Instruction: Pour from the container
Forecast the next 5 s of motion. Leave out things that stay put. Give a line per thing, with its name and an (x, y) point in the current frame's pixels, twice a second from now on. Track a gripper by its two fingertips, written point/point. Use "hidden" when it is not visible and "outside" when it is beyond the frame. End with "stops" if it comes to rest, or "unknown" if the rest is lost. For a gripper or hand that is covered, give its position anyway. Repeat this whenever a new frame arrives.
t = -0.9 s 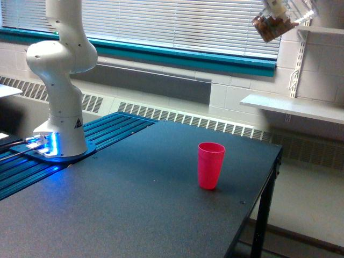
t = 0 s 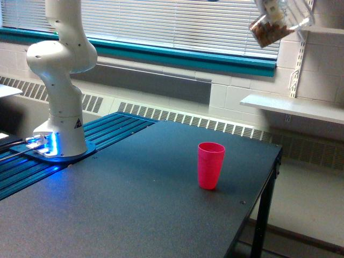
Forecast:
clear plastic jar: (281, 20) (258, 32) (233, 44) (211, 67) (195, 86) (192, 97) (191, 108) (190, 119) (193, 125) (195, 127) (193, 128)
brown almonds: (269, 33) (247, 45) (222, 57) (200, 78) (185, 94) (182, 104) (182, 114) (182, 125) (187, 130) (190, 134) (190, 136)
gripper: (278, 27)/(278, 28) (259, 41)/(259, 41) (229, 53)/(229, 54) (204, 77)/(205, 77) (193, 92)/(194, 93) (192, 104)/(192, 104) (191, 117)/(191, 117) (191, 123)/(192, 123) (192, 128)/(193, 128) stops

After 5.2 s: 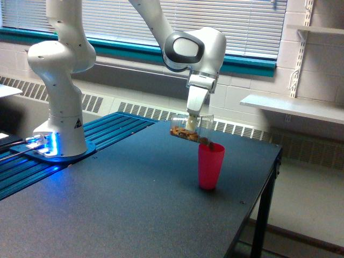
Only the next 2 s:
brown almonds: (190, 136) (194, 137) (200, 140) (204, 143) hidden

